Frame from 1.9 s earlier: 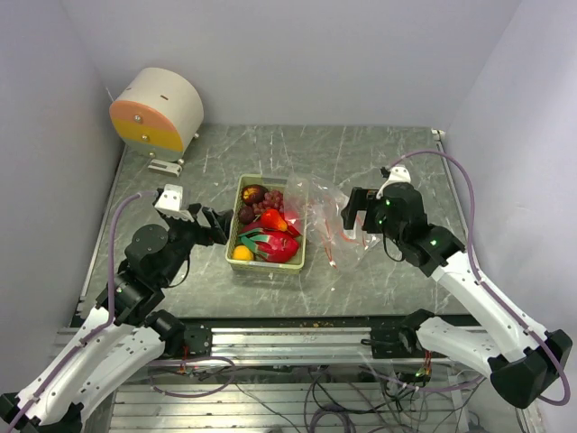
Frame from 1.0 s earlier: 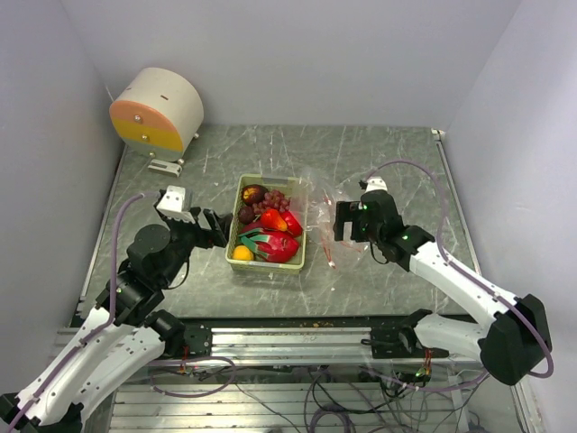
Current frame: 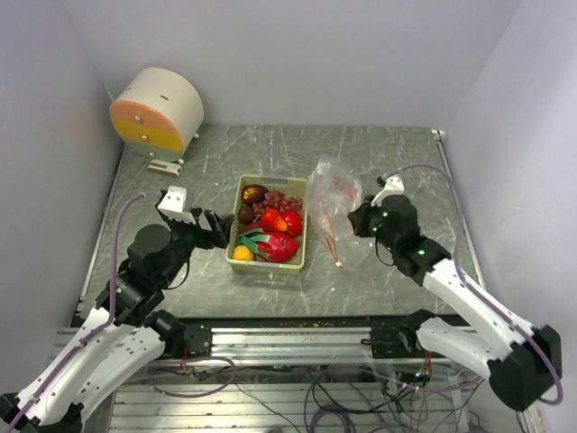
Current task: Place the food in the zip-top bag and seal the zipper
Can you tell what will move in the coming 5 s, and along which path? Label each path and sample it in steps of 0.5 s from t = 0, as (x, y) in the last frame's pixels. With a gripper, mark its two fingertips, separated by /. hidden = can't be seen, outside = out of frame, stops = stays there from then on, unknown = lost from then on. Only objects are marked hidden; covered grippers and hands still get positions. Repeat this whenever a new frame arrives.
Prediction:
clear zip-top bag with orange zipper: (335, 196) (345, 167) (364, 192) (370, 197) (356, 185) (349, 182) (352, 187) (354, 190) (366, 210) (366, 214) (347, 203)
robot's left gripper: (202, 209)/(232, 215) (216, 201)/(242, 213) (233, 184)/(251, 211) (262, 178)/(270, 204) (301, 178)/(310, 206) (297, 193)/(307, 226) (298, 198)/(309, 232) (305, 185)/(317, 218) (316, 181)/(325, 214) (319, 181)/(324, 219) (321, 201)/(321, 201)
robot's right gripper: (350, 214)/(351, 214) (342, 189)/(342, 189) (344, 212)/(344, 210) (348, 220)/(347, 219) (339, 214)/(338, 213) (339, 215)/(338, 214) (343, 218)/(341, 218) (345, 222)/(344, 221) (341, 226)/(340, 225) (334, 227)/(333, 226) (331, 225)/(330, 224)

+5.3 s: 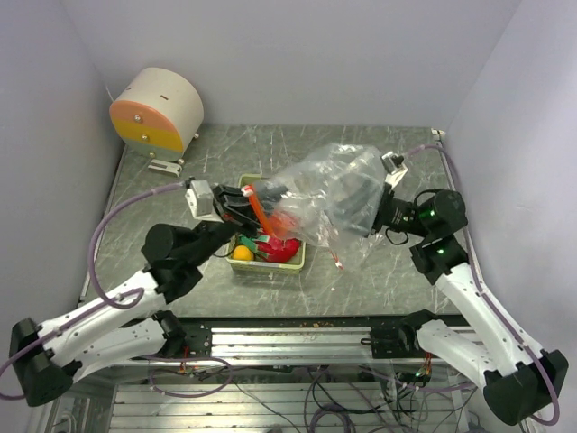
clear zip-top bag with orange zipper: (323, 194) (272, 173) (282, 182) (290, 189) (261, 191) (224, 197) (200, 216) (207, 226) stops
robot's left gripper: (285, 187)/(285, 187) (242, 180)/(242, 180) (262, 193)/(262, 193) (265, 191)/(265, 191) (259, 194)/(259, 194) (193, 213)/(193, 213) (194, 226)/(194, 226) (197, 227)/(197, 227) (193, 225)/(193, 225) stops
robot's right gripper: (327, 217)/(324, 210) (335, 208)/(349, 203) (286, 230)/(302, 220) (273, 218)/(292, 210) (296, 203)/(301, 202) (257, 201)/(260, 200) (225, 222)/(240, 215) (252, 216)/(283, 204) (260, 219)/(288, 209) (258, 222)/(277, 215) (265, 218)/(279, 212)

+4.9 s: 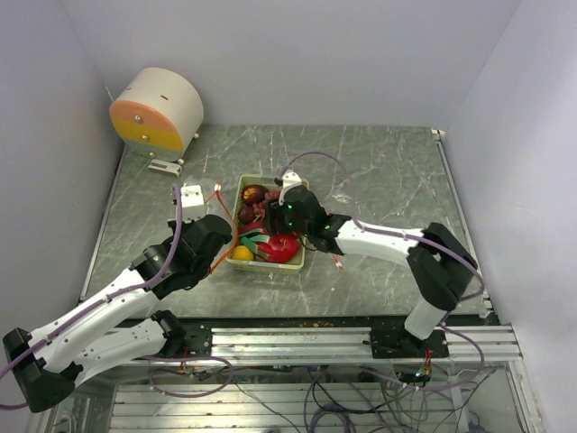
clear zip-top bag with orange zipper: (206, 226) (208, 224) (210, 223) (212, 222) (211, 227) (209, 236) (211, 239) (209, 236) stops
red-orange toy pear: (275, 219) (263, 216) (250, 213) (238, 210) (228, 217) (221, 233) (221, 238) (218, 233) (214, 229) stops
robot's left gripper: (192, 225)/(192, 225) (196, 224)/(196, 224) (200, 221)/(200, 221) (210, 223)/(210, 223) (218, 228)/(218, 228) (197, 236)/(197, 236) (202, 238)/(202, 238) (194, 235)/(194, 235) stops
robot's right gripper: (264, 221)/(279, 215) (244, 245)/(251, 230) (228, 251)/(233, 238) (219, 228)/(228, 218) (207, 210)/(230, 199) (205, 239)/(229, 218) (232, 234)/(258, 216) (268, 242)/(296, 227) (257, 249)/(280, 227) (254, 248)/(271, 228) (257, 231)/(258, 230)

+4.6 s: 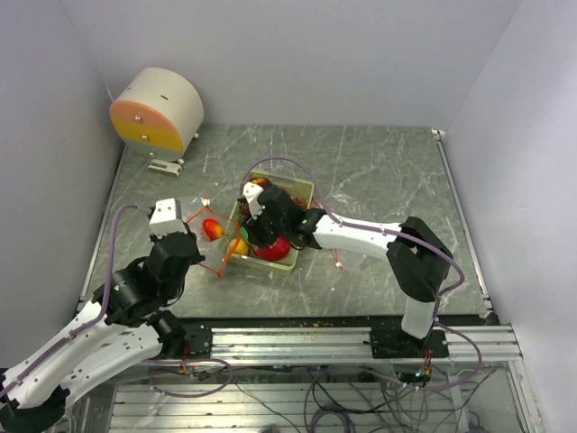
clear zip-top bag with orange zipper: (206, 233) (207, 233) (208, 233) (208, 234) (208, 234) (208, 234) (208, 234) (211, 234) (212, 233) (214, 231) (219, 233)
red-orange toy pear: (214, 229) (214, 229) (215, 230) (216, 231) (216, 231) (216, 230) (216, 230) (219, 231) (225, 231) (230, 227) hidden
red dragon fruit with green leaves: (268, 244) (271, 236) (273, 234) (275, 241) (274, 242) (275, 243) (276, 242) (279, 239) (270, 237) (246, 237) (238, 237)
robot's left gripper: (193, 234)/(193, 234) (193, 234)/(193, 234) (193, 235)/(193, 235) (194, 236)/(194, 236) (195, 235)/(195, 235) (195, 235)/(195, 235) (195, 235)/(195, 235) (196, 235)/(196, 235) (204, 231)/(204, 231) (213, 233)/(213, 233) (217, 239)/(217, 239)
robot's right gripper: (253, 238)/(262, 228) (260, 232)/(261, 231) (264, 213)/(265, 212) (254, 221)/(281, 208) (248, 221)/(276, 207) (251, 238)/(277, 225) (256, 231)/(277, 222) (255, 216)/(276, 204) (256, 218)/(265, 202) (238, 219)/(248, 202) (227, 222)/(252, 209)

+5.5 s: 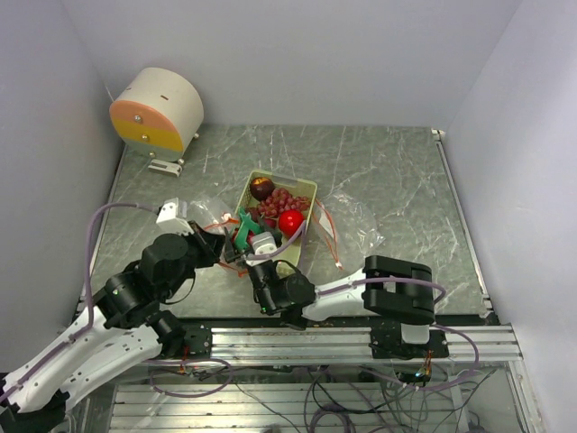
clear zip-top bag with orange zipper: (218, 233) (236, 223) (233, 227) (226, 231) (216, 233) (212, 234) (211, 234) (210, 234) (211, 234) (213, 234) (224, 228)
red dragon fruit with green leaves: (242, 238) (240, 273) (241, 295) (240, 311) (240, 311) (238, 311) (237, 307) (243, 299) (248, 284) (246, 257) (244, 246)
robot's left gripper: (225, 237)/(225, 237) (232, 241)/(232, 241) (233, 239)/(233, 239) (222, 235)/(222, 235) (208, 231)/(208, 231) (204, 233)/(204, 233) (202, 234)/(202, 234) (201, 234)/(201, 234) (206, 234)/(206, 234) (215, 235)/(215, 235) (219, 232)/(219, 232)
robot's right gripper: (226, 227)/(255, 216) (230, 212)/(268, 197) (237, 241)/(266, 217) (256, 304)/(274, 273) (266, 311)/(277, 285) (263, 313)/(271, 291) (266, 304)/(267, 302) (276, 299)/(276, 297) (280, 282)/(281, 280) (275, 261)/(276, 259) (280, 251)/(282, 250)

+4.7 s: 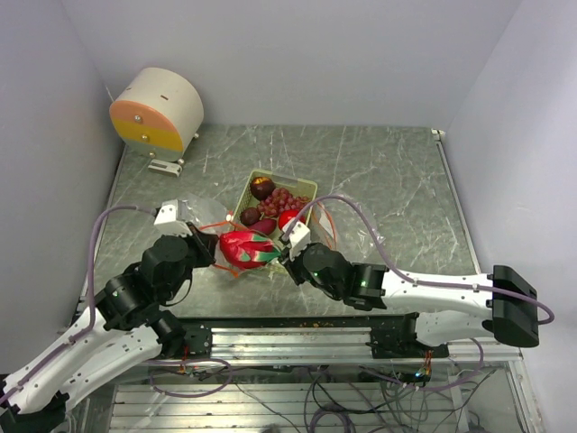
clear zip-top bag with orange zipper: (214, 233) (234, 223) (233, 217) (230, 217) (234, 215) (238, 202) (237, 206) (226, 214) (228, 235) (229, 240) (231, 240)
red dragon fruit with green leaves: (247, 249) (242, 244) (246, 239) (240, 242) (240, 237) (248, 213) (248, 220) (238, 238) (238, 256) stops
robot's left gripper: (217, 236)/(217, 236) (238, 223)/(238, 223) (245, 224)/(245, 224) (247, 224)/(247, 224) (258, 224)/(258, 224) (254, 232)/(254, 232) (256, 234)/(256, 234) (262, 220)/(262, 220) (260, 229)/(260, 229) (265, 233)/(265, 233) (248, 229)/(248, 229)
robot's right gripper: (280, 257)/(282, 255) (273, 253)/(275, 251) (278, 235)/(281, 234) (266, 238)/(268, 237) (267, 235)/(270, 234) (280, 209)/(282, 209) (278, 219)/(281, 218) (271, 235)/(274, 234) (266, 253)/(268, 251) (258, 262)/(260, 260) (244, 253)/(268, 236)

